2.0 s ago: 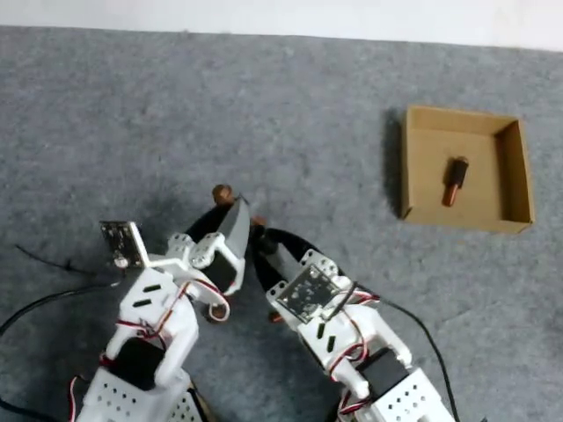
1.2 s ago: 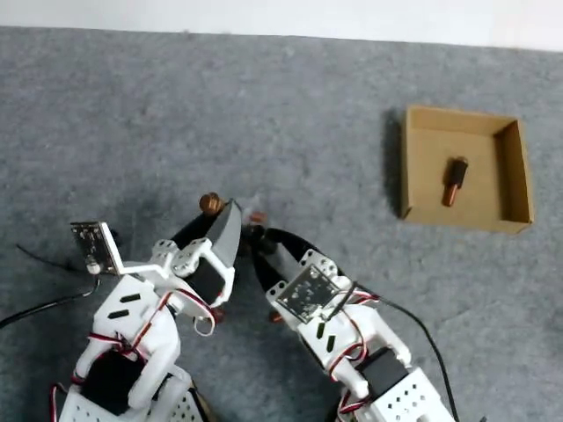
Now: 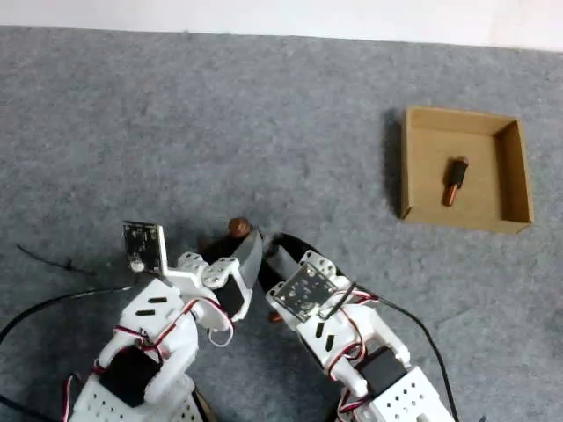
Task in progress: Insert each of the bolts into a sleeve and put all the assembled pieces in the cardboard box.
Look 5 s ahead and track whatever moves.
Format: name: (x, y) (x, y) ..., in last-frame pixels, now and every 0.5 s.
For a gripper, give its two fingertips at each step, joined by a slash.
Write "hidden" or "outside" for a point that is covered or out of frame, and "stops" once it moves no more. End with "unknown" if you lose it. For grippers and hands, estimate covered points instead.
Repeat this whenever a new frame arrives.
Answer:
copper bolt: (259, 244) (259, 239) (272, 240) (334, 208) (408, 169) (465, 154) (469, 178) (475, 188) (451, 184) stops
black sleeve: (267, 249) (268, 247) (272, 240) (332, 207) (406, 166) hidden hidden (477, 178) (449, 175) stops
assembled bolt and sleeve: (455, 181) (455, 181) (455, 181) hidden hidden (455, 181) (423, 179) hidden (415, 178) stops
left gripper: (247, 235)/(258, 230) (243, 229)/(256, 223) (173, 208)/(201, 177) (159, 205)/(190, 169) (159, 205)/(191, 169) (159, 206)/(191, 170) (159, 206)/(191, 170) (146, 206)/(175, 168) stops
right gripper: (259, 256)/(278, 236) (260, 254)/(277, 234) (262, 248)/(276, 229) (322, 213)/(336, 199) (396, 171)/(412, 163) (458, 154)/(475, 156) (446, 178)/(479, 182) (380, 170)/(410, 170) (240, 268)/(263, 244) (238, 256)/(259, 233) (244, 249)/(259, 235)

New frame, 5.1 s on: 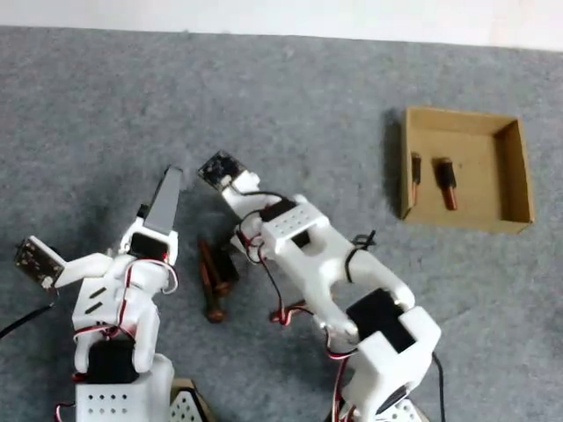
black sleeve: hidden hidden (304, 225) (311, 236) (315, 246) (315, 248) (317, 250) stops
left gripper: (146, 206)/(175, 168) (147, 206)/(173, 177) (152, 214)/(176, 192) (175, 248)/(203, 231) (198, 277)/(226, 263) (203, 279)/(231, 265) (202, 277)/(230, 264) (195, 275)/(224, 260) (196, 276)/(225, 261) (199, 278)/(228, 264) (202, 281)/(230, 268)
right gripper: (245, 248)/(259, 236) (273, 240)/(287, 230) (296, 236)/(312, 227) (302, 248)/(319, 240) (305, 259)/(323, 251) (306, 260)/(323, 252) (308, 261)/(325, 254) (311, 256)/(328, 249) stops

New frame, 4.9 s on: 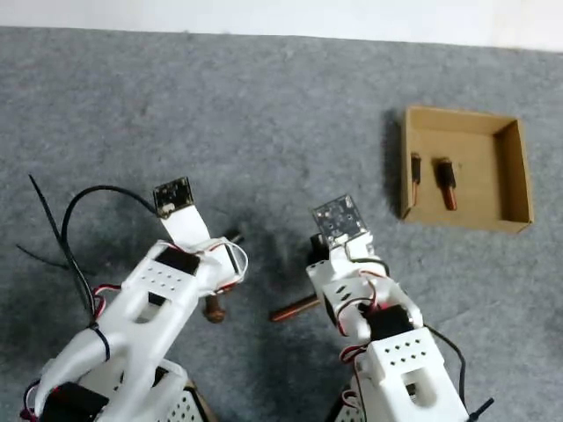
copper bolt: hidden hidden hidden (216, 269) (216, 270) (216, 272) (214, 270) (207, 260) (198, 243) (195, 246) (196, 264)
copper bolt: (210, 293) (211, 292) (212, 292) (213, 292) (212, 291) (211, 291) (211, 290) hidden (183, 249) hidden hidden
left gripper: (201, 280)/(230, 267) (202, 281)/(230, 269) (202, 281)/(229, 270) (203, 281)/(227, 271) (203, 280)/(224, 272) (204, 279)/(222, 272) (203, 274)/(218, 268) (200, 263)/(212, 256) (189, 242)/(201, 236) (184, 242)/(196, 238) (187, 262)/(200, 257)

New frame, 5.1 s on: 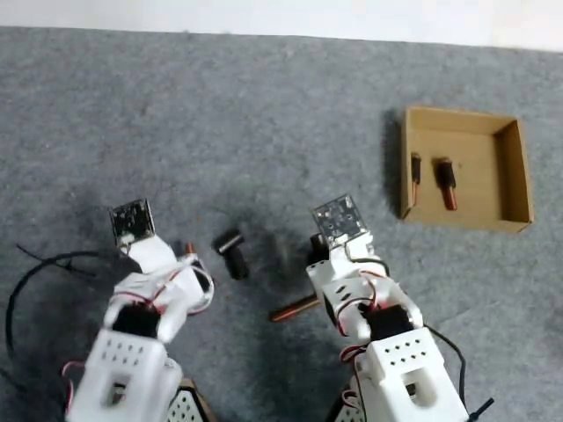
copper bolt: (196, 267) hidden hidden (197, 246) (197, 246) (197, 246) (197, 246) (196, 247) (189, 246) (156, 234) hidden
left gripper: (187, 266)/(201, 261) (179, 270)/(200, 257) (178, 263)/(213, 239) (178, 256)/(226, 221) (185, 258)/(237, 231) (184, 260)/(230, 236) (183, 260)/(223, 237) (185, 257)/(215, 240) (182, 250)/(197, 244) (150, 239)/(164, 239) (114, 229)/(114, 244)

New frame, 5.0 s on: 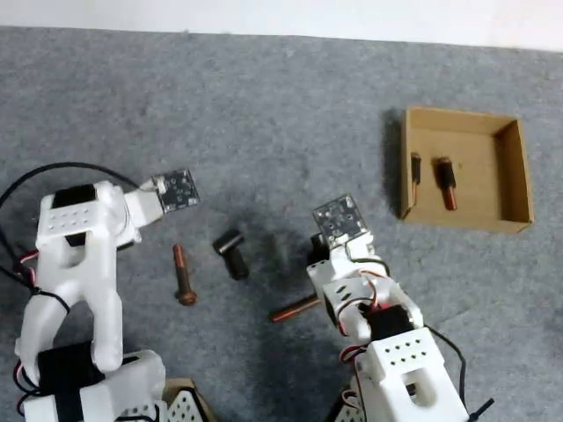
copper bolt: hidden (131, 207) (133, 214) (136, 213) (137, 213) (137, 212) (134, 214) (131, 218) (173, 217) (219, 216) (228, 217)
black sleeve: (320, 247) (321, 251) (321, 251) (321, 251) (321, 251) (321, 251) (321, 251) (321, 254) (316, 247) (307, 242) (293, 250)
left gripper: (114, 229)/(114, 244) (113, 204)/(122, 222) (95, 190)/(151, 192) (119, 225)/(152, 194) (126, 224)/(133, 201) (128, 227)/(137, 195) (121, 225)/(127, 200) (114, 223)/(119, 207) (155, 217)/(163, 204) (201, 209)/(212, 199) (212, 209)/(224, 199)
right gripper: (311, 258)/(328, 251) (311, 259)/(329, 252) (311, 259)/(329, 252) (311, 259)/(329, 252) (311, 259)/(329, 252) (311, 259)/(329, 252) (311, 259)/(329, 252) (311, 261)/(328, 253) (306, 254)/(324, 244) (297, 249)/(314, 237) (284, 257)/(300, 243)

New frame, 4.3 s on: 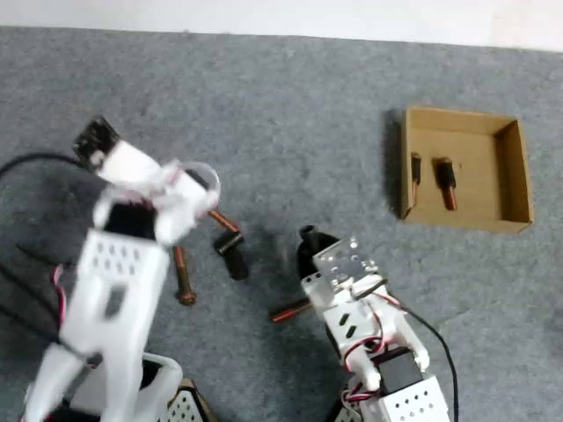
copper bolt: (216, 215) (224, 217) (233, 218) (240, 221) (245, 224) (250, 228) (255, 234) (267, 246) (285, 262) (305, 258) (353, 234)
black sleeve: (312, 239) (299, 247) (285, 255) (281, 258) (282, 257) (283, 257) (283, 257) (284, 257) (286, 258) (300, 251) (351, 227)
left gripper: (197, 209)/(208, 199) (208, 209)/(219, 199) (219, 209)/(230, 199) (226, 211)/(238, 201) (230, 215)/(242, 206) (235, 218)/(247, 210) (240, 224)/(253, 216) (253, 236)/(265, 227) (252, 238)/(284, 229) (212, 214)/(260, 202) (185, 198)/(197, 195)
right gripper: (302, 245)/(320, 235) (289, 253)/(306, 241) (277, 261)/(292, 247) (273, 264)/(287, 249) (274, 264)/(288, 249) (275, 263)/(289, 248) (275, 263)/(289, 248) (276, 264)/(290, 249) (277, 264)/(291, 249) (289, 254)/(306, 240) (338, 227)/(357, 222)

